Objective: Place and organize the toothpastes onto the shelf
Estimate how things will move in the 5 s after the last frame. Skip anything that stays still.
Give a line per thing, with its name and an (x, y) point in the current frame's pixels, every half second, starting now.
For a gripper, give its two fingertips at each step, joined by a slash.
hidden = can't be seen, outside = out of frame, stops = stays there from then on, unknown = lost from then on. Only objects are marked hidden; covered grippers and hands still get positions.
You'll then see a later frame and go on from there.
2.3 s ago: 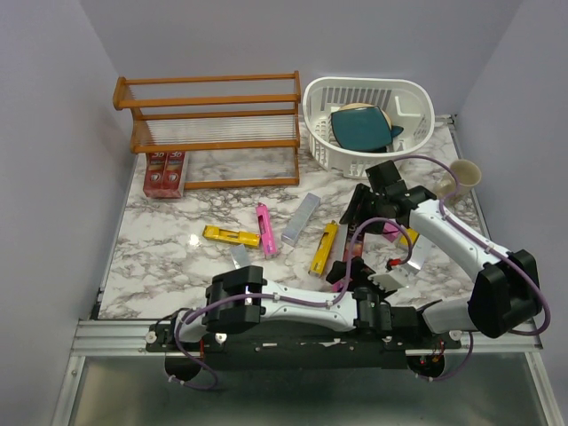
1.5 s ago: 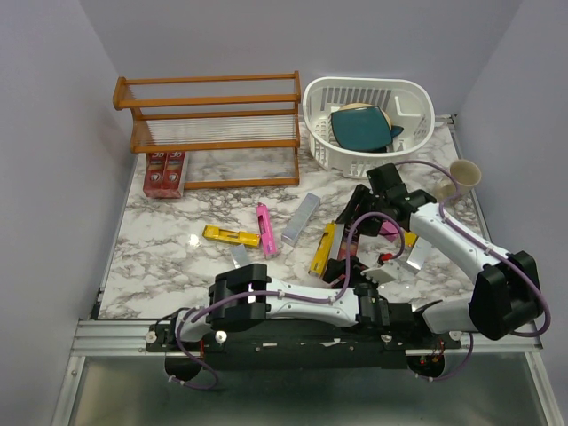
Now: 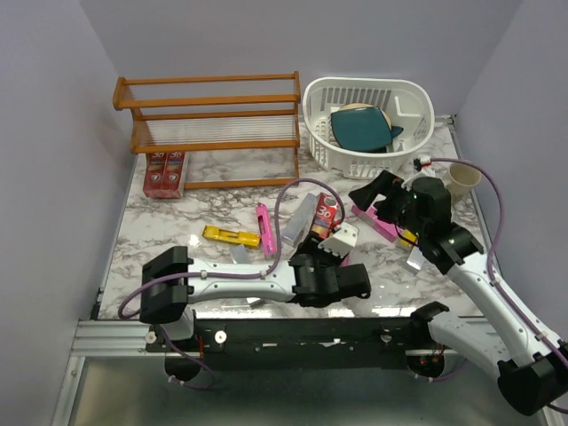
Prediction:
red toothpaste box: (323, 221) hidden hidden (208, 193) (202, 183) (200, 179) (199, 180) (196, 185) (193, 182) stops
robot's left gripper: (302, 246)/(319, 255) (240, 228)/(259, 230) (206, 216)/(224, 216) (198, 202)/(215, 201) (192, 193)/(208, 192) (190, 187)/(206, 186) (186, 189)/(206, 187) (182, 188)/(206, 185) (180, 207)/(207, 198) (186, 213)/(211, 206) (189, 212)/(212, 208)
robot's right gripper: (352, 193)/(375, 203) (356, 203)/(380, 203) (362, 209)/(387, 206) (366, 208)/(391, 206) stops

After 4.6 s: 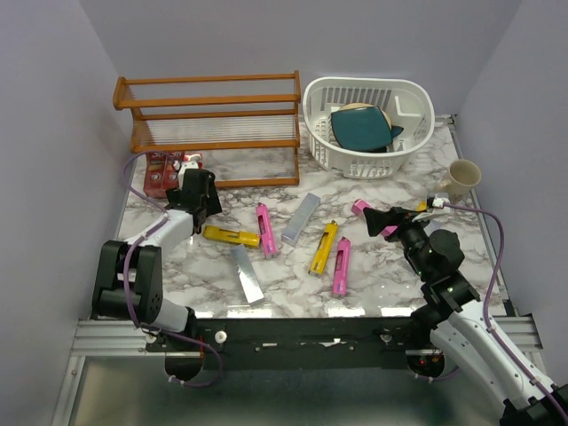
red toothpaste box: (193, 182) (193, 182) (193, 182) (192, 183) (192, 185) (192, 186) (192, 184) (192, 184) (193, 180) (197, 174) (199, 172)
robot's left gripper: (186, 211)/(211, 205) (190, 212)/(211, 209) (190, 211)/(207, 209) (183, 198)/(200, 197) (180, 195)/(200, 194) (178, 194)/(200, 191) (182, 224)/(200, 205) (184, 229)/(192, 210) (189, 214)/(195, 200) (189, 200)/(194, 186) (189, 190)/(195, 175)

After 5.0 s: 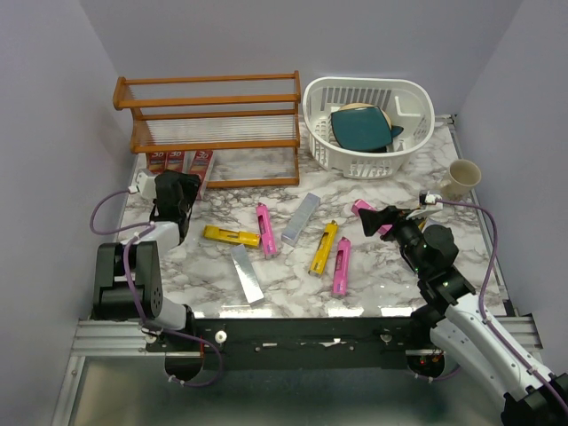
robot's left gripper: (189, 190)/(195, 175) (190, 191)/(209, 178) (220, 187)/(231, 193) (223, 183)/(223, 183) (221, 173)/(221, 173) (210, 169)/(210, 169) (204, 168)/(204, 168) (209, 168)/(209, 168) (207, 186)/(207, 186) (205, 198)/(205, 198) (201, 199)/(201, 199)

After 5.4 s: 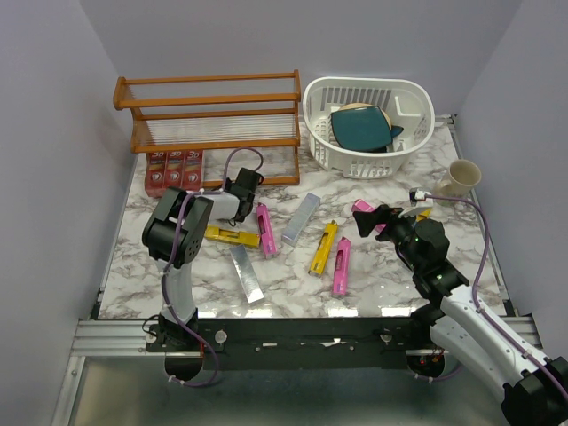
robot's left gripper: (198, 198)/(198, 198) (196, 197)/(196, 197) (194, 195)/(194, 196) (194, 194)/(194, 194) (198, 193)/(200, 196) (187, 185)/(217, 192) (193, 230)/(222, 221) (217, 260)/(244, 250) (235, 272)/(262, 263) (244, 284)/(259, 280) (253, 279)/(267, 276)
robot's right gripper: (356, 211)/(381, 210) (356, 211)/(380, 211) (355, 211)/(380, 211) (355, 212)/(380, 211) (354, 212)/(379, 211) (354, 213)/(378, 211) (351, 216)/(376, 215) (350, 216)/(375, 215) (350, 217)/(374, 216) (349, 218)/(373, 217) (343, 220)/(366, 216)

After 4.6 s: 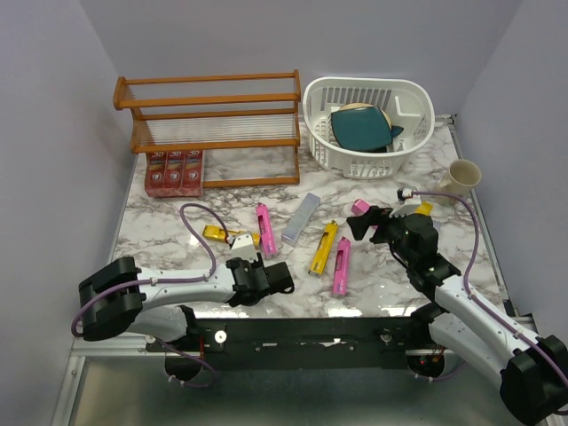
silver toothpaste box: hidden hidden (299, 240) (311, 232) (320, 232) (324, 234) (329, 233) (337, 227) (337, 228) (338, 229) (334, 234)
robot's left gripper: (245, 284)/(259, 281) (258, 276)/(272, 274) (294, 248)/(306, 249) (306, 238)/(315, 240) (316, 241)/(324, 244) (318, 242)/(328, 246) (304, 237)/(328, 248) (314, 248)/(340, 269) (338, 246)/(350, 260) (339, 246)/(342, 259) (336, 241)/(340, 253)
robot's right gripper: (349, 218)/(373, 217) (340, 221)/(362, 216) (322, 229)/(332, 221) (318, 226)/(321, 222) (321, 230)/(318, 223) (322, 231)/(319, 226) (325, 221)/(329, 219) (341, 220)/(351, 224) (342, 220)/(352, 227) (337, 222)/(348, 228) (334, 227)/(344, 234)

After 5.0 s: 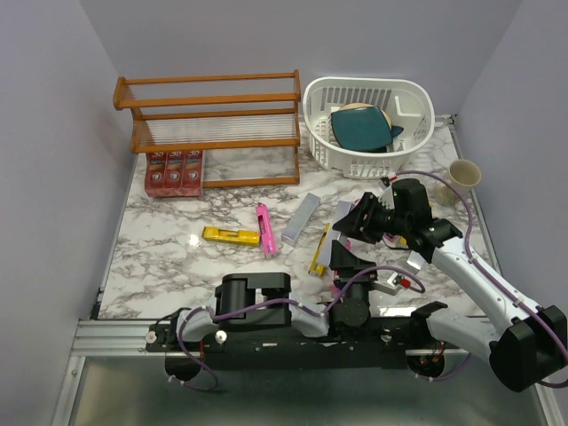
silver toothpaste box: (334, 234) (334, 234) (335, 232) (336, 231) (330, 229) (307, 211) (296, 166) (321, 139) (332, 157) (308, 163) (288, 156)
robot's left gripper: (336, 241)/(340, 253) (335, 241)/(338, 251) (330, 240)/(333, 250) (329, 241)/(332, 248) (323, 239)/(326, 245) (305, 228)/(309, 234) (279, 178)/(284, 185) (318, 124)/(325, 135) (318, 165)/(324, 176) (293, 171)/(301, 180) (277, 164)/(284, 171)
robot's right gripper: (334, 227)/(344, 234) (334, 227)/(343, 234) (337, 227)/(346, 234) (339, 227)/(348, 235) (336, 218)/(349, 231) (340, 212)/(357, 222) (356, 196)/(376, 199) (367, 178)/(389, 179) (368, 188)/(393, 186) (354, 186)/(376, 187) (348, 199)/(371, 194)

